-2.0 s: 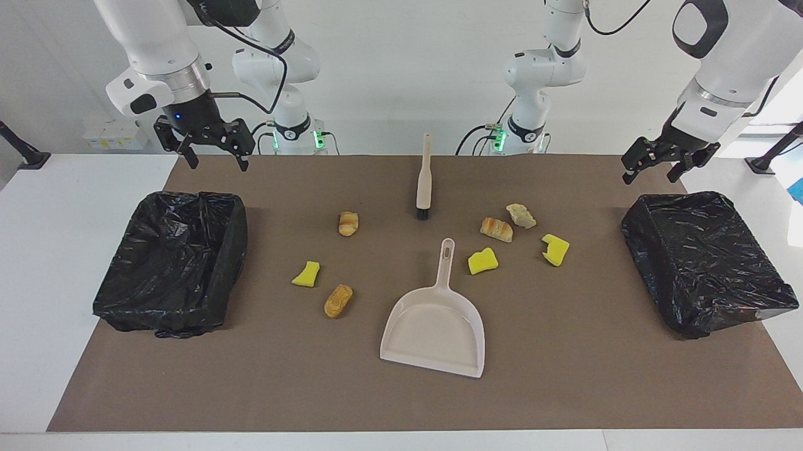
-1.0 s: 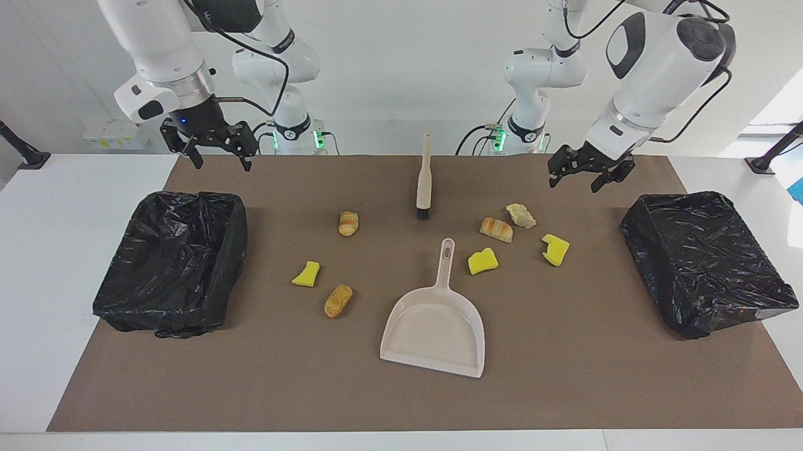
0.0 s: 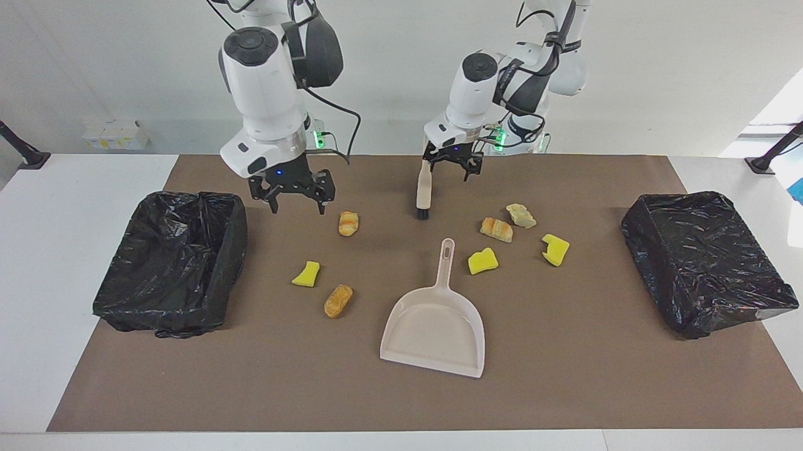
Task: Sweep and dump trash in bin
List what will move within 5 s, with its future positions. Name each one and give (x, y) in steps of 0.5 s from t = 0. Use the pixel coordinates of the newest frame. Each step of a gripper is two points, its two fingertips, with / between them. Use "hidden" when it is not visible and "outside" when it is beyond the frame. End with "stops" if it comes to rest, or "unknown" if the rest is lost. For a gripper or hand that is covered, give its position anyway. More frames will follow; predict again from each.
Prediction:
beige dustpan: (434, 322) (434, 322) (434, 322) (434, 322) (434, 322) (438, 322) (450, 322) (447, 315) (434, 300) (432, 291) (407, 282)
beige hand brush: (424, 182) (424, 182) hidden hidden hidden hidden (562, 200) (582, 215) (582, 231) (572, 234) (555, 237)
notched yellow sponge piece: (555, 249) (555, 249) (555, 249) (555, 249) (555, 249) (555, 249) (555, 249) (555, 249) (555, 249) (550, 250) (538, 256)
robot's left gripper: (430, 170)/(461, 179) (411, 159)/(438, 167) (415, 160)/(431, 164) (431, 164)/(439, 166) (458, 149)/(467, 149) (498, 147)/(507, 147) (536, 167)/(545, 167) (578, 188)/(588, 188) (574, 210)/(583, 209) (549, 213)/(558, 212) (541, 216)/(550, 215)
robot's right gripper: (282, 213)/(324, 214) (350, 248)/(388, 248) (387, 269)/(424, 268) (427, 273)/(462, 270) (437, 268)/(469, 264) (440, 269)/(463, 268) (442, 270)/(455, 270) (420, 258)/(432, 256) (389, 252)/(399, 246) (374, 259)/(380, 250) (353, 266)/(356, 255)

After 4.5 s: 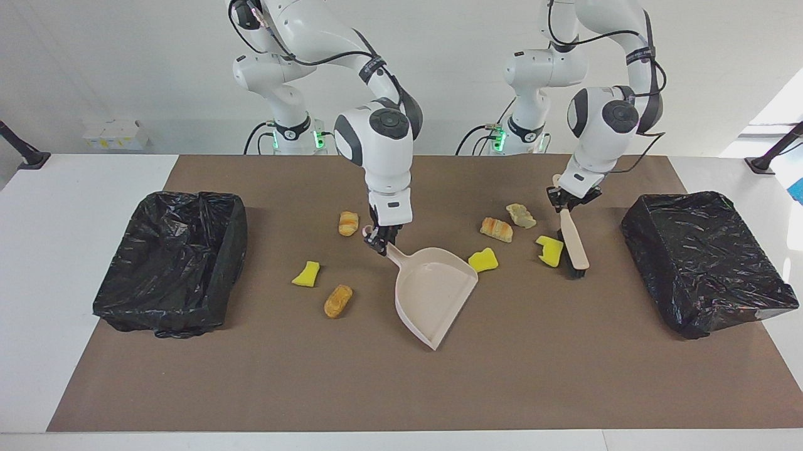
beige dustpan: (432, 291) (405, 281) (404, 278) (406, 269) (428, 272) (428, 273) (425, 273) (420, 264) (413, 251) (422, 244) (422, 244)
beige hand brush: (571, 234) (554, 237) (553, 237) (519, 236) (475, 238) (452, 239) (488, 224) (513, 213) (522, 198) (509, 196) (487, 207)
yellow sponge piece: (483, 261) (483, 257) (483, 257) (476, 259) (444, 270) (415, 272) (415, 277) (411, 269) (404, 257) (415, 248) (415, 248)
notched yellow sponge piece: (550, 251) (537, 257) (537, 257) (504, 255) (459, 259) (431, 263) (437, 265) (432, 255) (424, 243) (437, 237) (436, 237)
striped bread piece: (497, 229) (497, 229) (497, 229) (492, 228) (473, 224) (473, 223) (473, 223) (473, 223) (473, 223) (472, 223) (462, 223)
pale bread chunk: (521, 215) (521, 215) (521, 215) (521, 215) (521, 215) (521, 215) (521, 215) hidden (521, 215) (506, 220) (479, 229)
robot's left gripper: (547, 214)/(556, 213) (540, 216)/(549, 215) (517, 213)/(525, 213) (491, 214)/(499, 214) (460, 217)/(469, 217) (434, 219)/(443, 218) (464, 205)/(472, 202) (497, 190)/(504, 185) (503, 172)/(509, 167) (490, 179)/(497, 175) (456, 199)/(463, 196)
robot's right gripper: (372, 261)/(378, 252) (354, 265)/(357, 255) (352, 261)/(352, 251) (365, 267)/(365, 256) (378, 267)/(379, 257) (377, 268)/(378, 257) (373, 269)/(374, 259) (365, 257)/(364, 247) (368, 246)/(367, 236) (376, 238)/(376, 228) (375, 239)/(376, 229)

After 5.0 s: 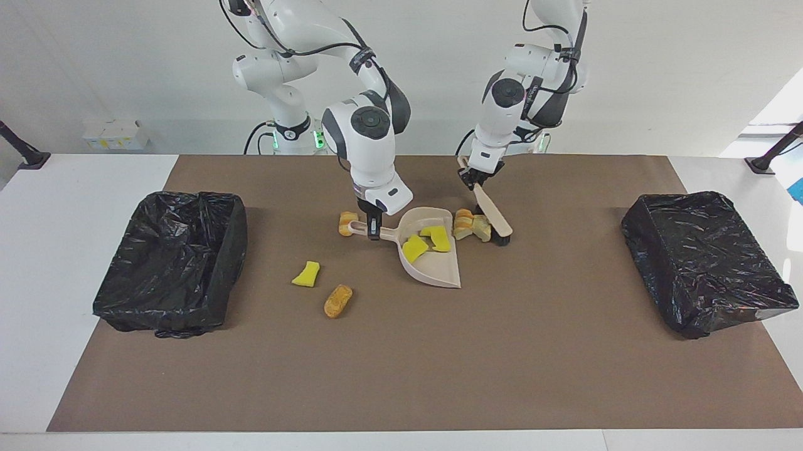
beige dustpan: (422, 244) (420, 245) (414, 252) (408, 253) (364, 254) (266, 250) (187, 246) (155, 243) stops
beige hand brush: (488, 207) (456, 223) (460, 223) (489, 231) (516, 239) (484, 223) (453, 197) (449, 193) stops
yellow sponge piece: (415, 248) (412, 255) (407, 267) (401, 270) (356, 273) (255, 268) (170, 260) (135, 255) (141, 252) (151, 252) (152, 256)
notched yellow sponge piece: (437, 237) (421, 243) (413, 249) (406, 251) (360, 252) (261, 246) (181, 239) (150, 234) (155, 231) stops
striped bread piece: (463, 223) (436, 224) (429, 228) (423, 227) (377, 227) (285, 222) (213, 220) (182, 218) stops
pale bread chunk: (481, 228) (449, 244) (438, 251) (433, 251) (389, 251) (291, 245) (213, 243) (181, 243) (187, 238) (192, 238) (191, 244)
robot's left gripper: (457, 198)/(465, 195) (434, 204)/(442, 203) (442, 203)/(450, 201) (471, 209)/(480, 207) (501, 217)/(510, 215) (472, 201)/(481, 200) (439, 174)/(448, 174) (439, 174)/(447, 173) (438, 182)/(465, 177) (465, 201)/(493, 193) (512, 214)/(544, 209)
robot's right gripper: (375, 239)/(376, 229) (372, 241)/(373, 231) (364, 244)/(366, 234) (356, 245)/(359, 234) (303, 251)/(305, 240) (200, 246)/(205, 235) (116, 229)/(125, 219) (82, 217)/(92, 207) (90, 216)/(99, 205) (94, 212)/(102, 201) (91, 209)/(99, 198)

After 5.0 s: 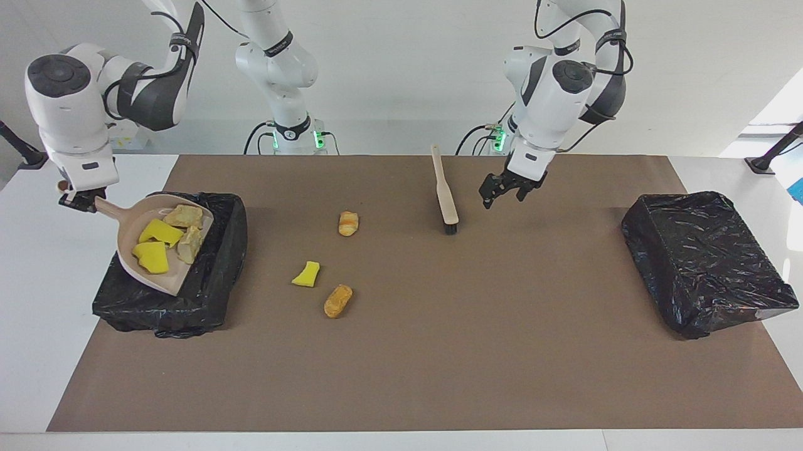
beige dustpan: (159, 239) (163, 231) (164, 225) (165, 220) (204, 233) (335, 286) (397, 312) (441, 318) (464, 304) stops
yellow sponge piece: (152, 257) (190, 266) (193, 269) (188, 270) stops
notched yellow sponge piece: (161, 233) (196, 242) (198, 244) (193, 246) stops
striped bread piece: (184, 217) (210, 224) (214, 235) (213, 248) hidden (212, 253) stops
pale bread chunk: (191, 244) (206, 248) (211, 241) (215, 232) hidden (217, 227) stops
robot's left gripper: (517, 215)/(549, 210) (570, 209)/(605, 206) (593, 185)/(631, 184) (598, 179)/(638, 179) (600, 177)/(641, 178) (601, 176)/(642, 176) (601, 176)/(642, 176) (602, 176)/(643, 176) (602, 176)/(643, 176) (602, 177)/(643, 178) (594, 195)/(635, 197)
robot's right gripper: (91, 208)/(99, 197) (102, 192)/(110, 181) (76, 169)/(86, 158) (85, 165)/(96, 155) (184, 188)/(198, 181) (306, 229)/(319, 224) (386, 255)/(399, 253) (429, 261)/(441, 260) (455, 247)/(467, 246) (453, 247)/(467, 247) (433, 252)/(464, 253)

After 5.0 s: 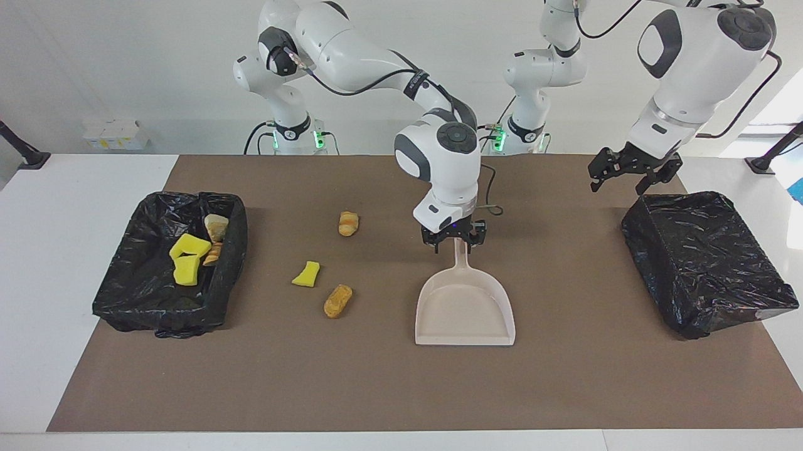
beige dustpan: (464, 303) (464, 303) (464, 303) (464, 303) (464, 303) (464, 303) (464, 303) (458, 303) (482, 314) (498, 323) (544, 305)
robot's left gripper: (592, 198)/(634, 201) (540, 236)/(581, 244) (469, 255)/(506, 262) (453, 246)/(488, 253) (447, 242)/(476, 246) (443, 241)/(468, 245) (449, 243)/(471, 246) (453, 244)/(465, 245) (473, 253)/(484, 253) (523, 258)/(536, 262) (575, 244)/(588, 251)
robot's right gripper: (430, 253)/(461, 254) (347, 249)/(389, 255) (260, 207)/(306, 212) (245, 173)/(289, 178) (244, 170)/(286, 173) (317, 160)/(357, 160) (367, 159)/(404, 155) (409, 159)/(442, 155) (422, 164)/(452, 161) (423, 162)/(447, 159) (432, 163)/(440, 162)

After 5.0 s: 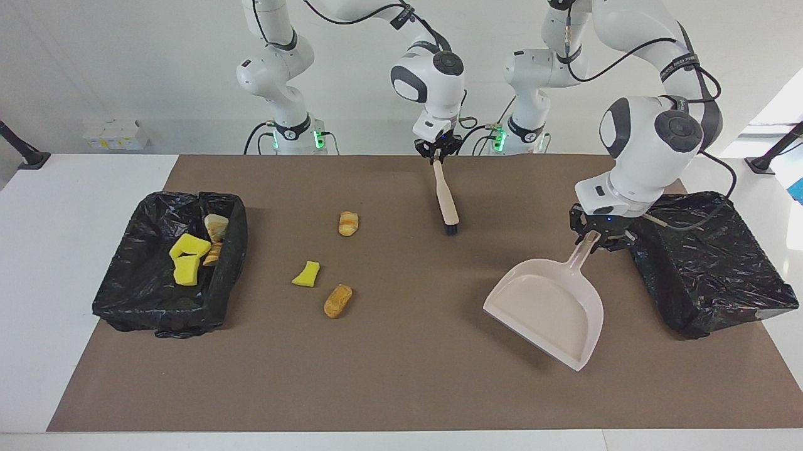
beige dustpan: (550, 303) (542, 284) (535, 266) (496, 258) (477, 251) (472, 253) (468, 249) (463, 242) (460, 240) (453, 240) (457, 262)
beige hand brush: (445, 195) (434, 205) (385, 186) (358, 190) (361, 205) (386, 204) (401, 201) (393, 203) (394, 208) (424, 215) (388, 232)
small golden croissant: (349, 223) (349, 223) (349, 223) (349, 226) (352, 237) (385, 239) (413, 237) (414, 236) (420, 238) (446, 247) (459, 269)
robot's left gripper: (579, 243)/(592, 250) (594, 237)/(603, 247) (602, 241)/(608, 253) (555, 244)/(557, 255) (530, 232)/(532, 242) (524, 233)/(528, 243) (523, 232)/(526, 242) (518, 227)/(521, 237) (513, 224)/(516, 233) (506, 229)/(509, 238) (513, 243)/(517, 252)
robot's right gripper: (432, 163)/(440, 162) (428, 172)/(437, 172) (397, 147)/(405, 150) (379, 160)/(385, 164) (385, 176)/(392, 179) (415, 162)/(424, 162) (412, 164)/(421, 164) (388, 165)/(396, 165) (400, 174)/(408, 174) (433, 177)/(442, 177) (393, 189)/(402, 189)

